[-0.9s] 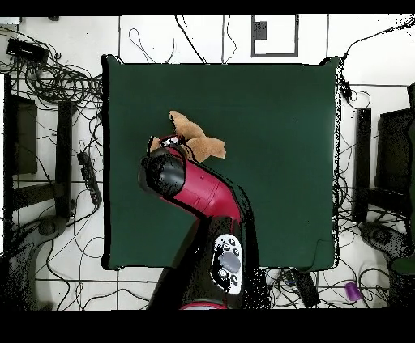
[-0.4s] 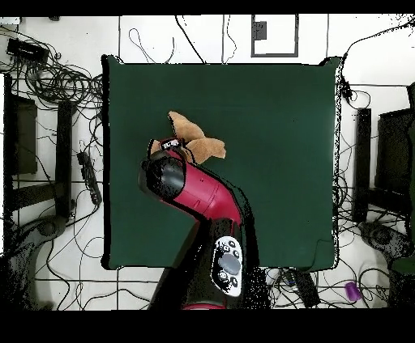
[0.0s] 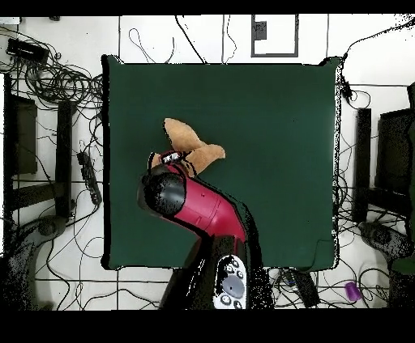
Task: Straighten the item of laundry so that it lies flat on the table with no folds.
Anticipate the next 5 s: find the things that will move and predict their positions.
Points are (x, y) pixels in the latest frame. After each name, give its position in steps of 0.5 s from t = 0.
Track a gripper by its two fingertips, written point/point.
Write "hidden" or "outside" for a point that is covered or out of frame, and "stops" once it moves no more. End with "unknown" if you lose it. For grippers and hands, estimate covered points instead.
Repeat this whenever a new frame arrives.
tan towel: (184, 151) (187, 163) (198, 173) (202, 177) (205, 179) stops
gripper: (181, 162)/(181, 162) (189, 179)/(189, 179) (207, 190)/(207, 190) (210, 198)/(210, 199) (205, 193)/(211, 206) (206, 196)/(213, 208) (208, 194)/(215, 206) (204, 195)/(211, 206) (197, 201)/(204, 212) (199, 206)/(206, 216) (202, 207)/(206, 214)

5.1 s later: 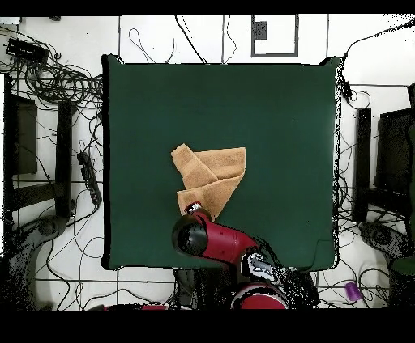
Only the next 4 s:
tan towel: (207, 179) (207, 179) (209, 179) (226, 184) (231, 186) (230, 184) (232, 187) (238, 194) (251, 207)
gripper: (204, 209)/(206, 212) (205, 211)/(205, 211) (211, 211)/(211, 211) (244, 213)/(244, 213) (250, 214)/(250, 214) (240, 212)/(240, 212) (241, 212)/(241, 212) (264, 225)/(264, 225) (279, 237)/(279, 237)

